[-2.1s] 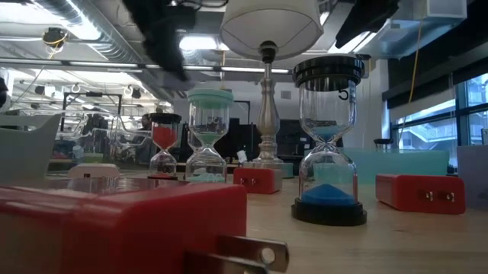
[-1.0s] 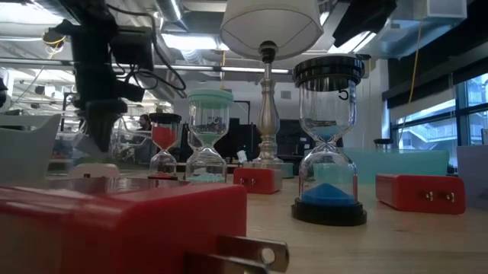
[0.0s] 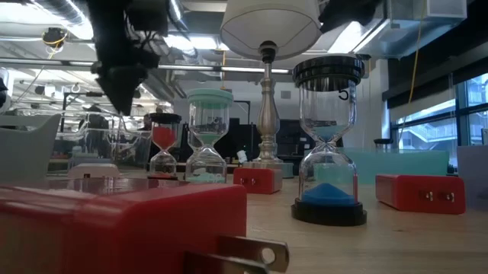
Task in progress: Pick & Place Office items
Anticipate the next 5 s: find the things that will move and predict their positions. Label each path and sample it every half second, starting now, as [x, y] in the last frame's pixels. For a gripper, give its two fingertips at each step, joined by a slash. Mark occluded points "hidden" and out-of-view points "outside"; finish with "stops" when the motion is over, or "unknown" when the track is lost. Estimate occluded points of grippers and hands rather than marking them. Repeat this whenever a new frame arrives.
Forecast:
black-capped hourglass with pale sand: [198, 149] [198, 149] [198, 149] [198, 149] [198, 149] [198, 149] [198, 149] [198, 149] [198, 149] [228, 118] [281, 109]
robot's left gripper: [121, 111]/[129, 115] [164, 91]/[168, 93] [175, 89]/[182, 89] [188, 85]/[188, 87] [194, 99]/[200, 98] [191, 108]/[198, 109] [196, 120]/[204, 116] [197, 137]/[205, 134] [199, 135]/[205, 133] [227, 101]/[231, 94] [279, 95]/[285, 89]

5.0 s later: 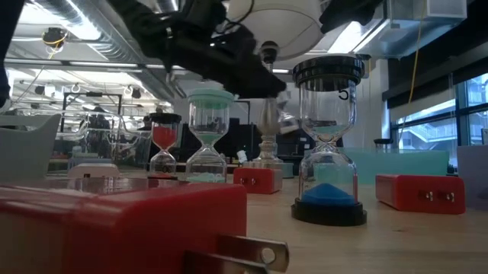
black-capped hourglass with pale sand: [281, 109] [280, 133] [268, 149] stops
robot's left gripper: [279, 95]/[285, 89] [277, 117]/[284, 112] [267, 130]/[274, 127] [265, 133]/[272, 130] [266, 128]/[276, 124] [240, 81]/[244, 70] [208, 71]/[214, 58] [190, 73]/[196, 56] [177, 95]/[199, 84] [163, 118]/[187, 109] [159, 134]/[182, 124]

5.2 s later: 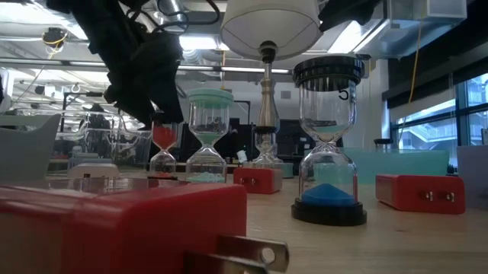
black-capped hourglass with red sand: [164, 148] [188, 157] [212, 166] [217, 167] stops
robot's left gripper: [162, 131]/[181, 123] [164, 129]/[173, 124] [220, 69]/[228, 62] [221, 72]/[223, 70] [184, 109]/[188, 106] [178, 132]/[190, 122] [160, 134]/[172, 128] [176, 113]/[187, 106] [192, 140]/[211, 147] [184, 156]/[205, 157] [185, 164]/[207, 166]

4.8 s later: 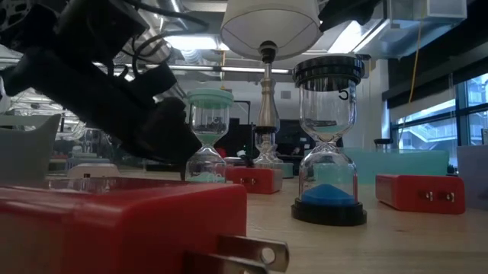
black-capped hourglass with red sand: [217, 167] [217, 167] [217, 167] [218, 147] [220, 126] [224, 101] [232, 71] [239, 42] [244, 24] [244, 24] [248, 9]
robot's left gripper: [184, 163]/[206, 165] [184, 166]/[207, 168] [184, 171]/[206, 174] [189, 172]/[203, 174] [197, 144]/[210, 144] [202, 98]/[215, 93] [209, 65]/[221, 57] [214, 50]/[226, 41] [219, 37]/[230, 26] [219, 38]/[230, 27] [224, 26]/[234, 12]
robot's right gripper: [320, 19]/[320, 29] [320, 19]/[320, 29] [320, 18]/[320, 29] [320, 18]/[320, 29] [320, 18]/[320, 29] [320, 18]/[320, 29] outside/[309, 13] outside [297, 11]/[284, 18] [294, 5]/[280, 20] outside/[270, 6]

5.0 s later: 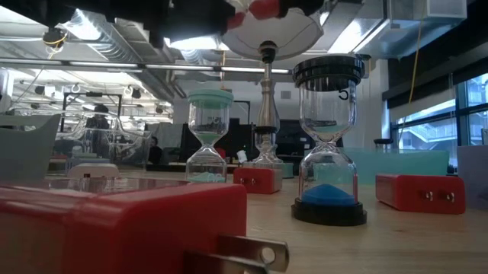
black-capped hourglass with red sand: [248, 9] [249, 2] [249, 1] [249, 1] [249, 1] [249, 0] [249, 0] [249, 0] [250, 0] [280, 27] [329, 70]
robot's left gripper: [224, 26]/[234, 12] [227, 11]/outside [226, 6]/outside [226, 4]/outside [229, 5]/outside [228, 3]/outside [228, 3]/outside [228, 3]/outside [229, 0]/outside [218, 22]/[236, 1] [188, 40]/[215, 32]
robot's right gripper: outside/[270, 6] outside outside outside outside outside outside outside outside outside/[270, 5] [321, 66]/[324, 70]

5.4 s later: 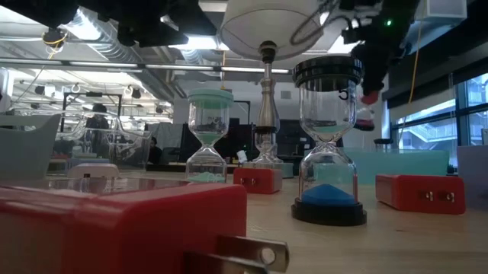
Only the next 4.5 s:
black-capped hourglass with red sand: [368, 105] [387, 134] [401, 158] stops
robot's right gripper: [365, 95]/[373, 90] [384, 125]/[392, 121] [392, 146]/[400, 142] [390, 145]/[402, 138] [352, 104]/[366, 106] [314, 62]/[307, 74] [275, 76]/[282, 87] [262, 103]/[274, 109] [261, 102]/[272, 112] [256, 106]/[272, 118]

